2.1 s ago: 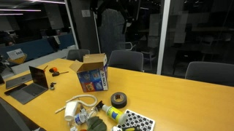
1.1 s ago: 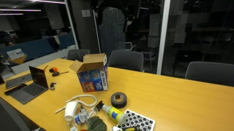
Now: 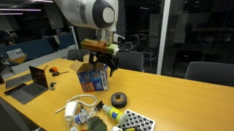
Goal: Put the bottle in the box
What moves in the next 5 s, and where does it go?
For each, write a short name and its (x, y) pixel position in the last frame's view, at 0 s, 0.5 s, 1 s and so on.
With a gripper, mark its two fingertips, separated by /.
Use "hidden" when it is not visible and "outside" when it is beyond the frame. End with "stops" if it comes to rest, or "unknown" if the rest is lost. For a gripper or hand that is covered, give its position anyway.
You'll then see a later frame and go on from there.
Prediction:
yellow-labelled spray bottle: (113, 113) (113, 113) (113, 113) (114, 113) (115, 113) (116, 112) (115, 112) (114, 114) (116, 113) (115, 91) (114, 70)
black tape roll: (119, 100) (119, 100) (119, 100) (119, 100) (119, 100) (119, 100) hidden hidden (125, 102) (127, 101) (129, 100)
gripper: (110, 77)/(95, 73) (117, 89)/(103, 89) (114, 97)/(101, 100) (111, 110)/(99, 114) (117, 110)/(106, 116) (121, 107)/(111, 113) (121, 111)/(111, 117) (120, 115)/(112, 120) (124, 116)/(115, 120) (129, 96)/(120, 99) (124, 69)/(115, 72)

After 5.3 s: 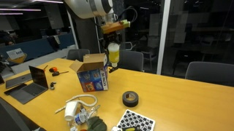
yellow-labelled spray bottle: (114, 56) (107, 47) (101, 37) (95, 43) (90, 49) hidden hidden hidden hidden hidden hidden
gripper: (118, 51)/(109, 54) (111, 31)/(102, 35) (105, 32)/(96, 35) (100, 38)/(91, 40) (95, 47)/(86, 47) (96, 48)/(85, 49) (96, 48)/(85, 48) (106, 40)/(94, 42) (116, 32)/(101, 37) (113, 50)/(96, 53) (90, 52)/(72, 48)

